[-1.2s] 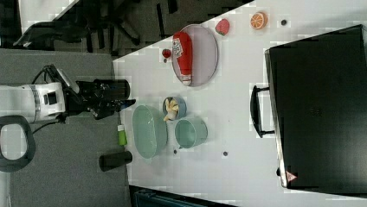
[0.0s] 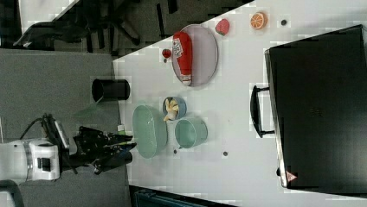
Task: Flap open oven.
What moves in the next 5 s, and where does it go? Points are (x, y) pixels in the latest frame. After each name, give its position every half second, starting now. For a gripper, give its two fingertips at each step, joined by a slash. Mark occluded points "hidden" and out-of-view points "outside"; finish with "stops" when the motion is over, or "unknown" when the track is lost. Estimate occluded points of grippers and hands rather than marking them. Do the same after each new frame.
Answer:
oven door with black handle: (271, 113) (271, 113) (271, 113) (271, 113) (271, 113) (271, 113) (269, 112) (265, 111) (260, 110) stops
robot gripper: (136, 145)/(133, 137) (152, 135)/(148, 130) (184, 128)/(179, 124) (226, 122)/(220, 120) (256, 117)/(252, 116) (268, 116)/(263, 115) (271, 114)/(265, 113) (259, 112)/(255, 111) (248, 110)/(245, 109) stops

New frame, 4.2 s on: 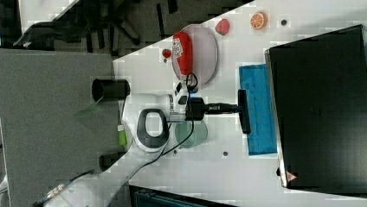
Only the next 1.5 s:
robot gripper: (243, 109)/(240, 108) (244, 110)/(242, 109) (246, 112)/(244, 110) (233, 108)/(231, 106)

